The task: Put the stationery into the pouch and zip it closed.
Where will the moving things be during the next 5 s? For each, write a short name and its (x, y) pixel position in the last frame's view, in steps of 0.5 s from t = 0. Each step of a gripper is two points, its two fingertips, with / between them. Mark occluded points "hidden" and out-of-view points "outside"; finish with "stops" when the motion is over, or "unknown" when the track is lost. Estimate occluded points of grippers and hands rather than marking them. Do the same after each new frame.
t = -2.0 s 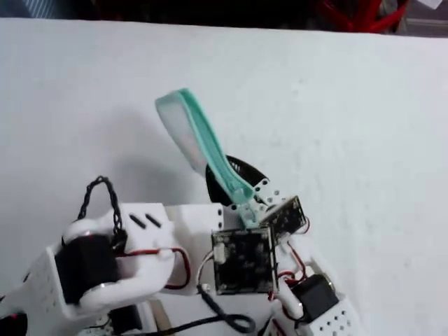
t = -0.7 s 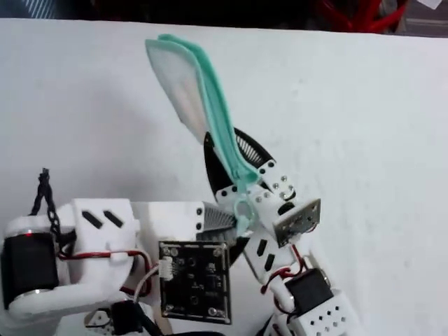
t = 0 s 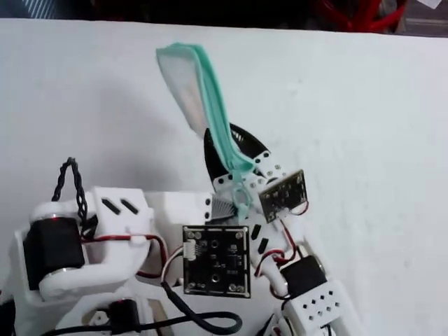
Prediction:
translucent pouch with teal zipper: (203, 114) (209, 113) (223, 120) (218, 154) (203, 195) (204, 191) (205, 191) (204, 206) (208, 202) (214, 182) (204, 164)
left gripper: (245, 212)/(246, 219) (239, 177)/(250, 208) (159, 119)/(188, 155) (127, 114)/(155, 148) (156, 141)/(173, 185) (173, 146)/(182, 190) (165, 151)/(171, 185) (158, 164)/(166, 204) (182, 180)/(180, 209) (186, 178)/(181, 190) (185, 165)/(188, 176)
right gripper: (208, 127)/(219, 121) (214, 126)/(225, 122) (226, 135)/(236, 131) (226, 167)/(233, 161) (217, 204)/(223, 196) (218, 203)/(225, 193) (221, 206)/(228, 195) (214, 220)/(219, 210) (216, 222)/(227, 206) (225, 213)/(251, 181) (287, 203)/(329, 176)

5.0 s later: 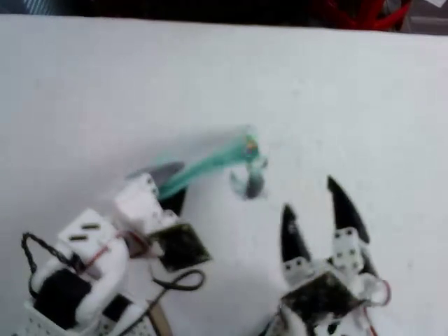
translucent pouch with teal zipper: (204, 164) (203, 163) (204, 169) (204, 169) (205, 170) (210, 168) (214, 160) (202, 138) (157, 81) (168, 101) (195, 142)
left gripper: (185, 165)/(188, 176) (192, 169)/(195, 178) (194, 174)/(197, 183) (194, 174)/(196, 183) (195, 175)/(197, 184) (197, 175)/(199, 185) (200, 172)/(202, 183) (187, 147)/(196, 151) (145, 83)/(153, 86) (172, 98)/(179, 106) (218, 135)/(224, 148)
right gripper: (287, 203)/(329, 176) (260, 185)/(290, 163) (241, 165)/(266, 144) (243, 148)/(264, 134) (253, 145)/(264, 139) (268, 128)/(279, 123) (265, 107)/(276, 101) (282, 137)/(333, 124) (304, 158)/(363, 151) (317, 161)/(375, 159) (327, 160)/(385, 162)

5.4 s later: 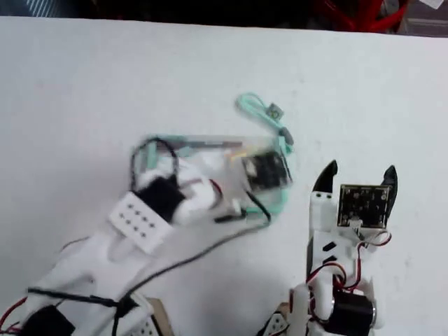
left gripper: (255, 165)/(260, 182) (110, 64)/(115, 70) (41, 62)/(48, 64) outside (31, 212)/(37, 213) (115, 159)/(120, 160) (129, 191)/(134, 192) (108, 204)/(112, 205) (79, 207)/(84, 207) stops
right gripper: (335, 160)/(393, 165) (338, 155)/(360, 156) (351, 165)/(358, 165) outside outside (299, 168)/(305, 167) (289, 196)/(294, 194) (284, 207)/(289, 205) stops

